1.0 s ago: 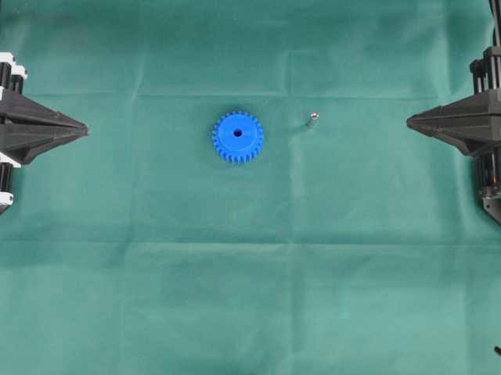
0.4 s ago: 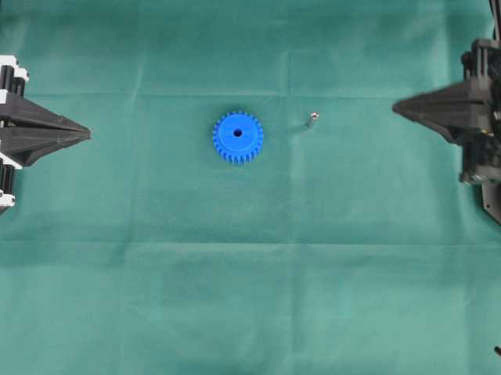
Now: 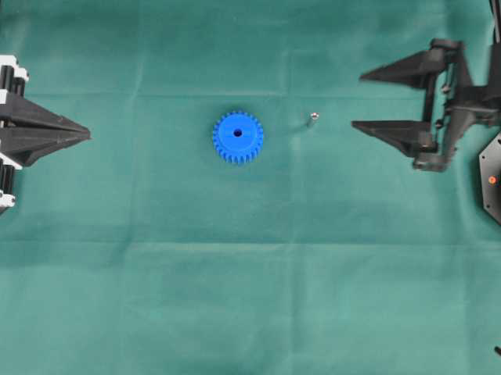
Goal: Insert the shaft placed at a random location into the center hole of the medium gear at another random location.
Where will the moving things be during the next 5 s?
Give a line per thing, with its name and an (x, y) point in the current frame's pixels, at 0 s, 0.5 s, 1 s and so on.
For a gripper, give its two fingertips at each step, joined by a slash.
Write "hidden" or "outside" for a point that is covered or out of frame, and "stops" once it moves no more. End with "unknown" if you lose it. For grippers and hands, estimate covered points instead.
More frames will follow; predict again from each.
small metal shaft: (312, 120) (312, 120) (312, 120) (311, 117) (310, 114) (307, 110) (293, 111) (255, 118) (236, 120) (235, 123) (237, 127)
right gripper: (359, 77)/(351, 123) (330, 89)/(321, 125) (317, 97)/(308, 130) (313, 99)/(307, 123) (310, 102)/(306, 115) (306, 100)/(304, 109) (292, 100)/(290, 110) (254, 107)/(252, 116) (234, 109)/(232, 119) (232, 113)/(230, 123) (234, 118)/(232, 128)

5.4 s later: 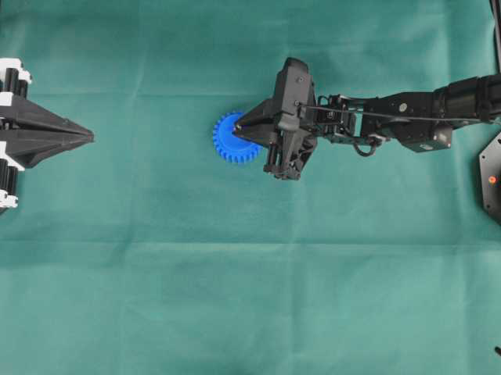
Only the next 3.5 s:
right gripper: (235, 123)/(233, 132) (236, 116)/(231, 139) (237, 110)/(230, 145) (235, 105)/(227, 142) (237, 91)/(228, 131) (259, 91)/(251, 131) (286, 92)/(278, 133) (313, 92)/(305, 134)

